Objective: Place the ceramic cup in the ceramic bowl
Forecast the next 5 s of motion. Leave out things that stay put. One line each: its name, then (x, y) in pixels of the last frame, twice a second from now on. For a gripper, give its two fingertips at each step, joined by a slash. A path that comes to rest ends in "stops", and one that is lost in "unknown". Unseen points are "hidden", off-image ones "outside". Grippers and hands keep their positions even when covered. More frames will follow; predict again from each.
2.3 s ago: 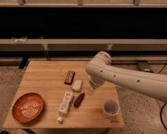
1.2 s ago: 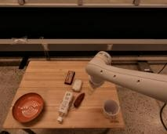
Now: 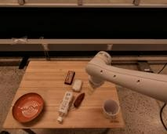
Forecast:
white ceramic cup: (111, 109) (111, 109) (111, 109) (111, 109) (111, 109) (109, 109) (108, 109) (108, 104) (103, 99) (100, 97) (97, 96)
robot's right gripper: (101, 84)/(90, 96) (104, 88)/(92, 100) (109, 98)/(97, 112) (110, 103)/(99, 118) (110, 108)/(99, 122) (106, 112)/(100, 120) (105, 113)/(104, 114) (105, 110)/(105, 111) (100, 105)/(99, 107) (98, 105)/(98, 106) (97, 104)/(97, 106)

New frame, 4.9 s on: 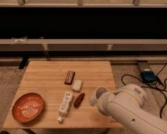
white ceramic cup: (99, 97) (85, 92) (65, 96) (45, 99) (32, 102) (24, 106) (17, 109) (16, 109) (16, 107) (19, 105) (23, 107)
robot's right gripper: (98, 105)/(98, 106) (84, 101)/(84, 103) (65, 103)/(65, 105) (49, 108)/(50, 109) (37, 109)/(37, 111) (29, 116)/(29, 118) (21, 117)/(21, 119) (17, 117)/(17, 118) (15, 116)/(14, 117) (19, 106)/(17, 119) (24, 97)/(20, 120)

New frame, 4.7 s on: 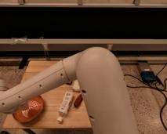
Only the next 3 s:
white ceramic cup: (20, 104) (26, 109) (30, 108) stops
robot's right gripper: (21, 101)/(18, 121) (25, 97)/(21, 120) (27, 94)/(23, 116) (31, 83)/(26, 106) stops

